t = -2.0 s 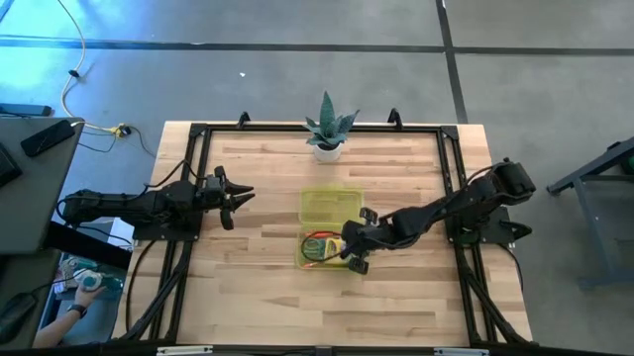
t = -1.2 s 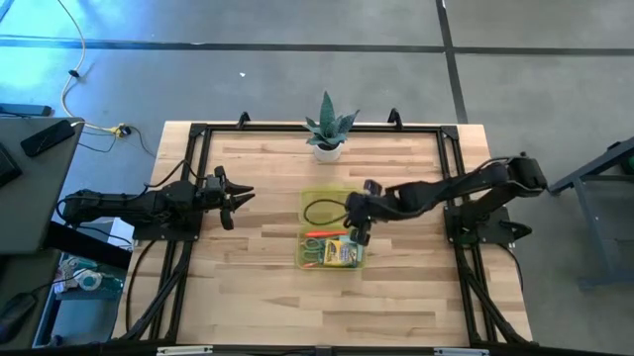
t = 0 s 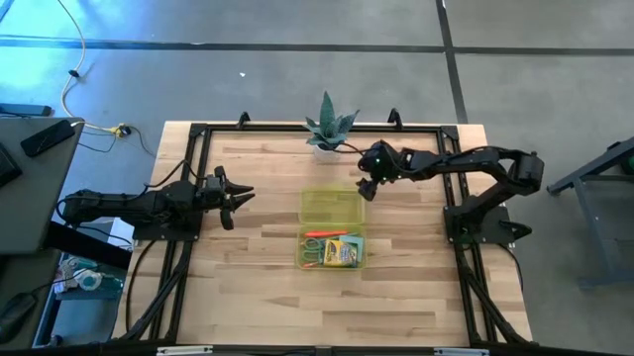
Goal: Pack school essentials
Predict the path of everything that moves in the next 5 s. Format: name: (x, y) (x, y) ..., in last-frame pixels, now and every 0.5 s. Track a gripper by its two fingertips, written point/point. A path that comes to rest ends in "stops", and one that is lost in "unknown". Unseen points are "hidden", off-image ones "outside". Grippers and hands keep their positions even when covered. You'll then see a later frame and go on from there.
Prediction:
robot's right gripper: (356, 185)/(364, 173) (341, 184)/(344, 171) (332, 189)/(334, 175) (330, 189)/(331, 182) (331, 185)/(331, 183) (332, 184)/(332, 183) (332, 180)/(332, 180) (331, 182)/(331, 182) (331, 182)/(331, 182) (327, 174)/(327, 174) (327, 172)/(327, 171)

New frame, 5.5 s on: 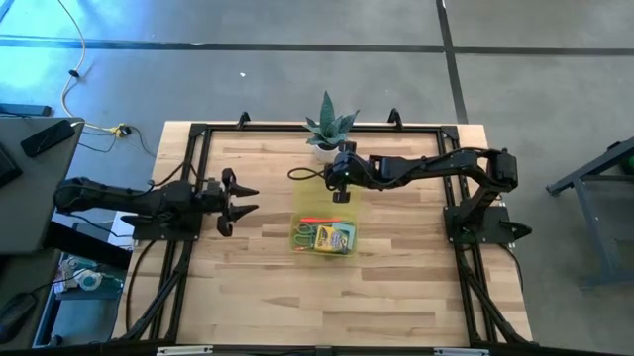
robot's left gripper: (258, 193)/(258, 206) (277, 211)/(276, 224) (292, 240)/(290, 253) (298, 257)/(297, 270) (303, 257)/(302, 269) (305, 250)/(307, 261) (306, 240)/(309, 252) (306, 236)/(309, 247) stops
robot's right gripper: (328, 169)/(328, 168) (327, 168)/(327, 167) (327, 168)/(327, 167) (323, 169)/(324, 168) (322, 173)/(322, 173) (321, 181)/(321, 180) (319, 193)/(319, 192) (320, 204)/(320, 203) (321, 213)/(321, 207) (320, 218)/(320, 208) (321, 227)/(320, 217)

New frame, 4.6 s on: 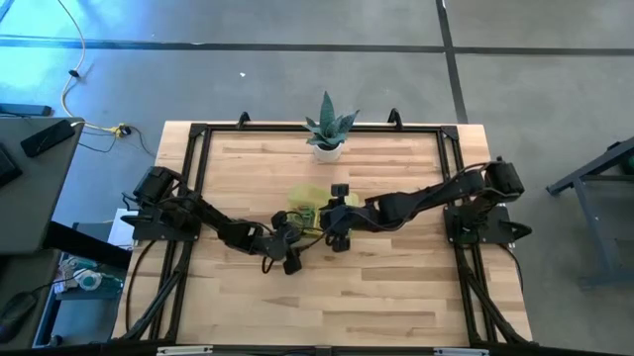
robot's left gripper: (306, 235)/(310, 246) (306, 235)/(310, 246) (306, 236)/(309, 247) (306, 236)/(309, 247) (306, 237)/(309, 248) (304, 252)/(306, 264) (297, 251)/(299, 263) (297, 224)/(300, 236) (302, 208)/(306, 219) (299, 211)/(304, 222) (300, 219)/(304, 230)
robot's right gripper: (320, 221)/(320, 210) (320, 223)/(320, 213) (320, 188)/(323, 177) (320, 191)/(323, 181) (320, 203)/(321, 194) (320, 215)/(322, 205) (323, 224)/(324, 214) (326, 229)/(328, 220) (331, 229)/(333, 220) (336, 226)/(338, 217) (341, 221)/(343, 212)

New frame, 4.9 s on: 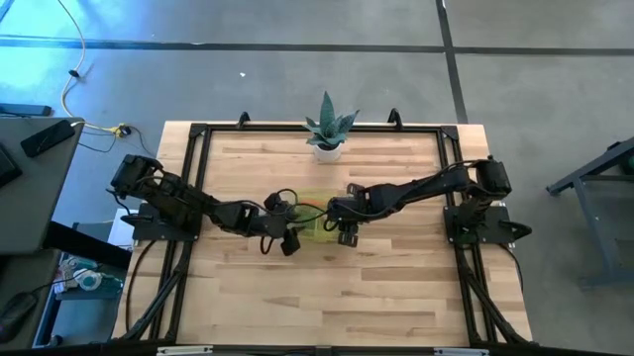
robot's left gripper: (300, 217)/(304, 228) (300, 220)/(305, 230) (299, 221)/(304, 231) (304, 223)/(307, 233) (301, 218)/(305, 229) (292, 207)/(296, 219) (272, 182)/(276, 194) (263, 192)/(265, 198) (260, 204)/(260, 204) (256, 203)/(256, 203) (252, 199)/(252, 199)
robot's right gripper: (340, 222)/(342, 213) (343, 220)/(345, 211) (342, 220)/(344, 211) (343, 218)/(345, 209) (343, 212)/(345, 203) (344, 196)/(346, 186) (349, 189)/(351, 178) (362, 187)/(366, 177) (383, 181)/(385, 176) (395, 175)/(395, 175) (408, 171)/(408, 171)

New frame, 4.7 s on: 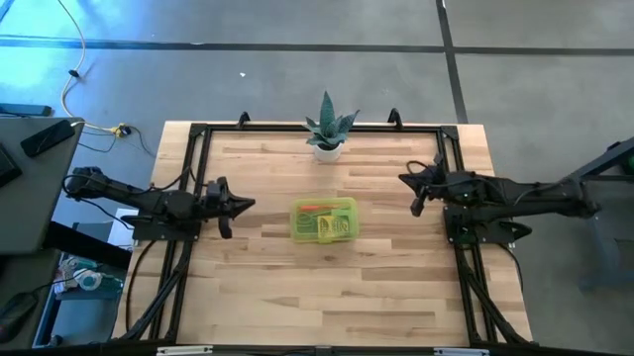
robot's left gripper: (255, 203)/(255, 203) (251, 199)/(251, 199) (252, 207)/(252, 207) (249, 229)/(249, 229) stops
robot's right gripper: (398, 176)/(398, 176) (414, 171)/(414, 171) (405, 185)/(405, 185) (398, 200)/(398, 200) stops

